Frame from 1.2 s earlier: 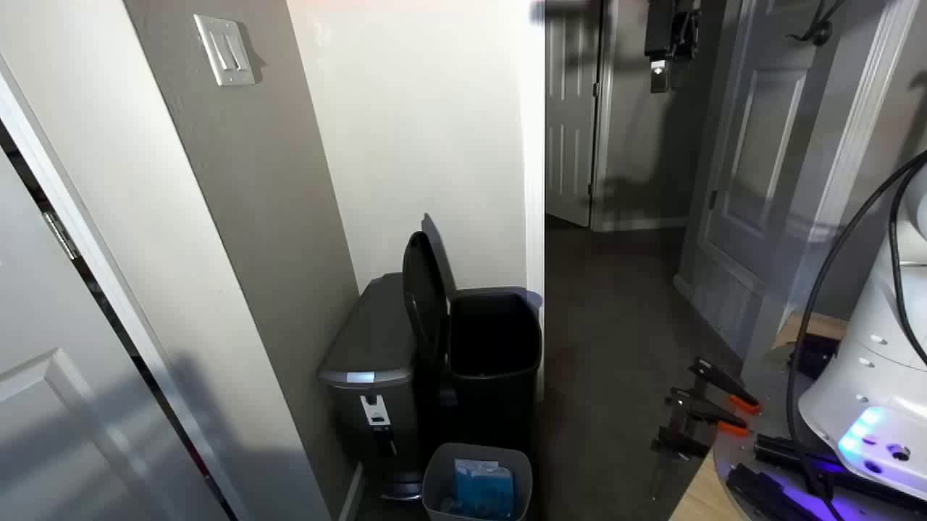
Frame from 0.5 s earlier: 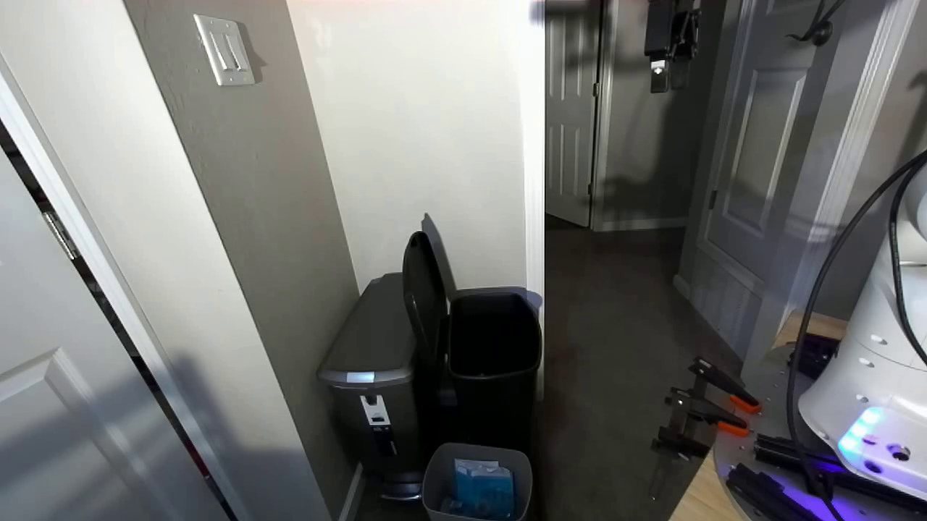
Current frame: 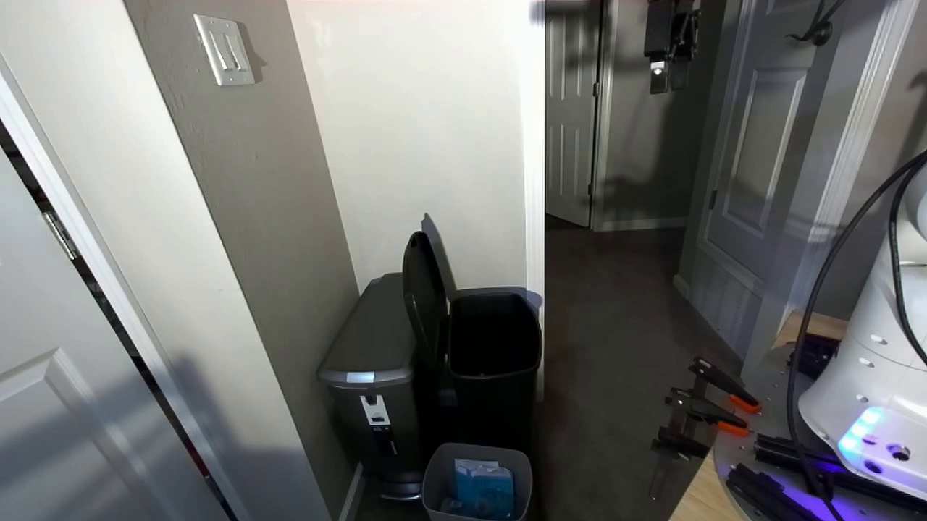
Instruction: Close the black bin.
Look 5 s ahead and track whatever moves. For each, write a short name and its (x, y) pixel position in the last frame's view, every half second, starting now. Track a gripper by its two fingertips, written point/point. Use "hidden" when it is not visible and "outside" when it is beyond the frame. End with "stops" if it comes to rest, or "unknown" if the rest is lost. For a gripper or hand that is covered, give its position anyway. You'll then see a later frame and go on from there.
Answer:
robot gripper: (656, 93)/(676, 88) (603, 125)/(626, 120) (550, 157)/(575, 151) (517, 175)/(543, 169) (496, 184)/(524, 177) (486, 191)/(513, 185) (474, 200)/(502, 194) (434, 223)/(464, 218) (412, 229)/(443, 224) (390, 236)/(423, 230) (393, 235)/(425, 230)

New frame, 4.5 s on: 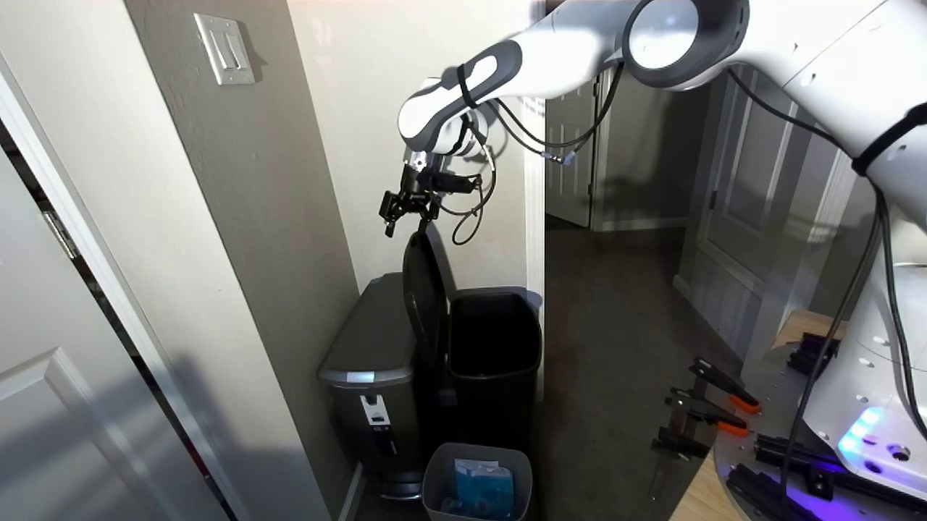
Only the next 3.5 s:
black bin lid: (424, 302) (424, 302) (424, 302) (424, 302) (426, 302) (433, 301) (457, 306) (487, 314)
robot gripper: (388, 236)/(422, 230) (394, 235)/(425, 230) (397, 240)/(428, 236) (399, 249)/(430, 245) (404, 252)/(435, 247) (419, 249)/(448, 241) (442, 247)/(470, 232) (465, 246)/(491, 224)

